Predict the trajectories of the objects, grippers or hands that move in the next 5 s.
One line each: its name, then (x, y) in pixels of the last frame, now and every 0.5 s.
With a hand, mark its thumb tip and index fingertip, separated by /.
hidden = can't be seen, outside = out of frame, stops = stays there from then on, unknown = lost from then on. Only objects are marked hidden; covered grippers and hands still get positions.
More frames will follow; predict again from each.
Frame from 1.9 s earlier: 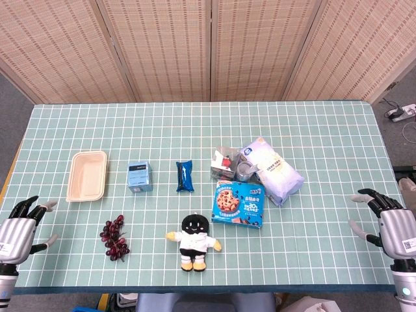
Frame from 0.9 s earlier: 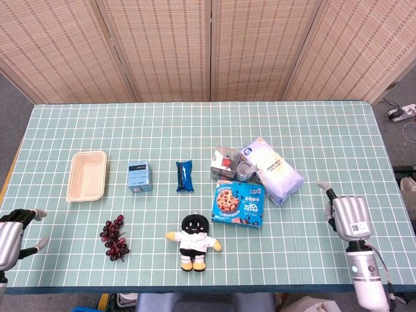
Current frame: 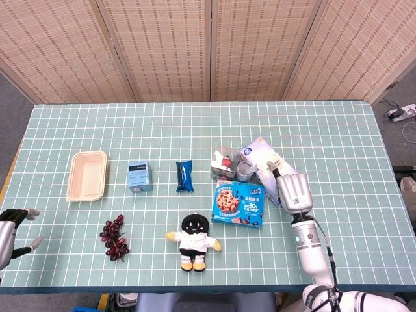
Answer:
left hand: (42, 237)/(39, 213) (34, 236)/(30, 211) (32, 235)/(28, 211) (33, 235)/(29, 211) (36, 236)/(32, 211) stops
right hand: (278, 185)/(269, 163) (266, 189)/(257, 166) (259, 189)/(250, 168) (258, 189)/(249, 166) (265, 186)/(261, 157) (255, 186)/(256, 161) (248, 177)/(250, 158) (245, 177)/(247, 162) (244, 176)/(247, 165) (244, 175)/(247, 167) (245, 172)/(250, 165)

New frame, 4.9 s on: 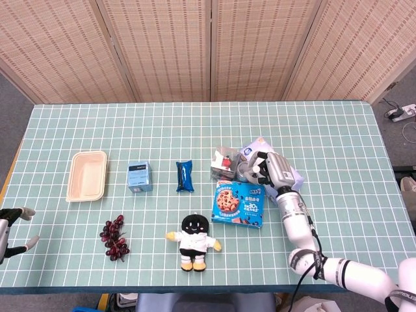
clear test tube with white cap: (250, 171) (252, 168) (253, 173) (246, 182) (243, 196) (241, 201) (241, 200) (244, 204) (242, 202) (245, 207) (250, 191)
right hand: (245, 173)/(250, 166) (246, 169)/(251, 162) (248, 172)/(252, 167) (242, 182)/(244, 176) (238, 197)/(239, 189) (235, 202)/(237, 195) (234, 201)/(236, 196) (239, 204)/(239, 196) (236, 202)/(237, 196) (241, 206)/(240, 197) (246, 190)/(247, 183)

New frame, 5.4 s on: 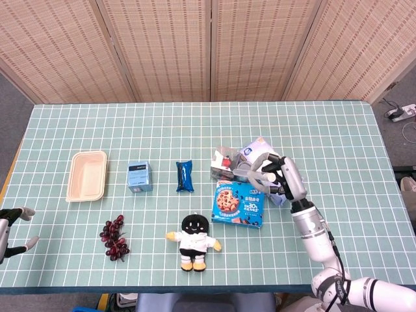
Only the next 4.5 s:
clear test tube with white cap: (254, 174) (267, 170) (267, 168) (261, 166) (258, 167) (255, 168) (252, 170) stops
left hand: (38, 237)/(34, 213) (38, 237)/(34, 213) (37, 237)/(34, 213) (37, 237)/(34, 213) (36, 237)/(33, 213) (36, 237)/(33, 213) (37, 238)/(34, 213) (38, 238)/(35, 213) (43, 238)/(40, 210) (49, 238)/(47, 207)
right hand: (249, 174)/(252, 169) (256, 168)/(265, 166) (253, 163)/(264, 163) (249, 161)/(260, 160) (246, 162)/(256, 161) (243, 166)/(251, 160) (240, 171)/(244, 158) (258, 178)/(259, 150) (299, 198)/(300, 170) (333, 215)/(336, 192)

